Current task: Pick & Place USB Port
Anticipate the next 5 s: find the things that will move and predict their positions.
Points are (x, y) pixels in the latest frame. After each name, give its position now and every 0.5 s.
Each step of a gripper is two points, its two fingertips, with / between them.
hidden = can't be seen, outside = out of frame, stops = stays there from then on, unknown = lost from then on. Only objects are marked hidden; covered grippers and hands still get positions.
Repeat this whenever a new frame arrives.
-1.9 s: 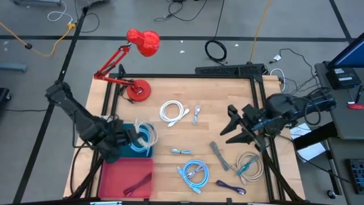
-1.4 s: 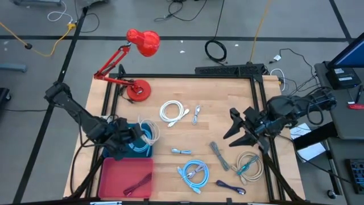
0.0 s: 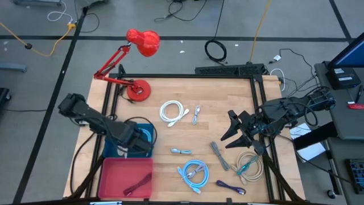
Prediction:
beige coiled cable: (125, 145) (118, 144) (116, 142) (119, 142) stops
robot's left gripper: (123, 142)/(124, 143) (118, 139)/(120, 140) (115, 138)/(119, 140) (127, 139)/(134, 141) (162, 128)/(167, 129) (175, 123)/(176, 125) (173, 130)/(175, 133) (171, 142)/(173, 146) (170, 142)/(172, 147) stops
robot's right gripper: (225, 147)/(221, 141) (225, 147)/(221, 141) (225, 147)/(221, 141) (225, 147)/(221, 141) (225, 147)/(221, 141) (216, 121)/(218, 117) (196, 121)/(199, 120) (193, 116)/(196, 115) (197, 114)/(199, 114) (193, 118)/(196, 117) (193, 119)/(196, 118)

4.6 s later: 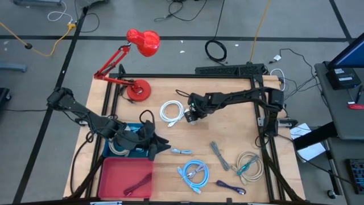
small white USB cable: (196, 115) (196, 115) (196, 117) (203, 119) (206, 119) (207, 120) (208, 120) (202, 118) (190, 115) (189, 115) (179, 122)
robot's left gripper: (169, 142)/(171, 147) (168, 143)/(170, 148) (167, 143)/(169, 148) (166, 143)/(169, 148) (167, 140)/(169, 145) (166, 141)/(169, 146) (166, 141)/(169, 146) (165, 140)/(168, 144) (158, 122)/(162, 125) (180, 113)/(180, 116) (188, 115)/(188, 118)
robot's right gripper: (192, 120)/(196, 118) (193, 119)/(196, 118) (193, 123)/(196, 122) (200, 121)/(203, 119) (211, 118)/(214, 116) (204, 123)/(208, 120) (207, 124)/(211, 121) (206, 127)/(207, 127) (191, 121)/(192, 121) (188, 123)/(188, 123) (183, 124)/(183, 124)

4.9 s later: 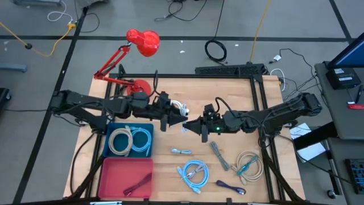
small white USB cable: (184, 118) (162, 138) (140, 158) hidden hidden hidden (124, 187) stops
robot's left gripper: (188, 114)/(188, 118) (182, 116)/(182, 116) (144, 158)/(144, 159) (123, 180)/(124, 181) (118, 179)/(118, 180) (122, 179)/(121, 185) (134, 159)/(135, 166) (175, 131)/(177, 137) (186, 139)/(187, 145) (181, 134)/(183, 140) (165, 134)/(166, 138)
robot's right gripper: (183, 125)/(183, 124) (184, 132)/(183, 129) (223, 139)/(214, 135) (233, 141)/(225, 137) (221, 141)/(215, 137) (212, 131)/(208, 126) (210, 129)/(207, 125) (208, 129)/(205, 125) (214, 139)/(209, 134) (192, 144)/(192, 139) (190, 154)/(190, 150)

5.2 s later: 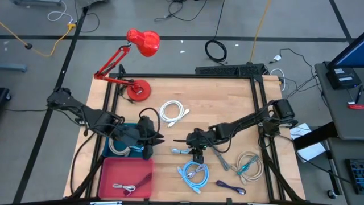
small light blue USB cable: (181, 151) (182, 152) (183, 152) (188, 147) (201, 135) (214, 124) (224, 122) (225, 123) (226, 122) (224, 124) (220, 122)
robot's left gripper: (164, 137)/(164, 141) (161, 140)/(162, 144) (162, 139)/(163, 142) (149, 128)/(151, 130) (179, 106)/(181, 107) (201, 106)/(202, 108) (215, 109)/(216, 113) (215, 116)/(216, 121) (215, 117)/(216, 125) (215, 112)/(217, 124) (221, 118)/(221, 130)
robot's right gripper: (188, 153)/(189, 148) (188, 152)/(189, 147) (191, 150)/(191, 149) (190, 145)/(190, 145) (202, 136)/(202, 135) (220, 130)/(220, 130) (225, 128)/(225, 128) (227, 129)/(227, 129) (227, 129)/(227, 129) (225, 130)/(225, 130) (222, 129)/(222, 128)

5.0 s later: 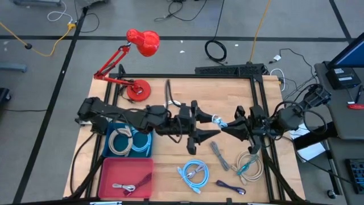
small light blue USB cable: (220, 122) (220, 124) (215, 123) (191, 136) (154, 157) (117, 179) hidden hidden (116, 178) stops
robot's left gripper: (221, 118)/(221, 130) (232, 121)/(233, 133) (231, 127)/(232, 129) (184, 126)/(184, 128) (134, 171)/(135, 172) (113, 181)/(114, 182) (116, 177)/(116, 179) (112, 179)/(112, 182) (116, 177)/(118, 185) (162, 163)/(165, 168) (178, 151)/(180, 156)
robot's right gripper: (222, 129)/(222, 128) (222, 130)/(222, 130) (223, 132)/(222, 131) (235, 146)/(231, 142) (237, 148)/(233, 144) (236, 146)/(231, 142) (232, 142)/(228, 138) (232, 143)/(229, 139) (232, 143)/(228, 139) (225, 146)/(223, 142) (234, 157)/(234, 153)

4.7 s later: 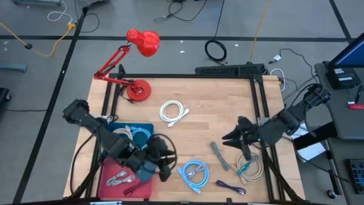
small teal USB cable: (247, 166) (247, 166) (247, 166) (247, 166) (247, 166) (247, 166) (247, 166) (246, 165) (237, 164) (223, 156) (211, 145)
robot's left gripper: (176, 152)/(178, 157) (174, 152)/(175, 158) (164, 160)/(165, 165) (161, 162)/(162, 167) (162, 161)/(164, 166) (162, 161)/(163, 166) (159, 162)/(161, 167) (159, 162)/(161, 167) (161, 158)/(163, 163) (170, 146)/(172, 150) (191, 126)/(192, 132)
robot's right gripper: (223, 143)/(223, 139) (240, 176)/(239, 173) (234, 169)/(234, 167) (226, 169)/(226, 169) (256, 182)/(256, 182) (255, 175)/(254, 172) (252, 170)/(249, 163) (249, 164)/(248, 159) (244, 162)/(244, 161) (220, 151)/(220, 150) (208, 149)/(208, 148)

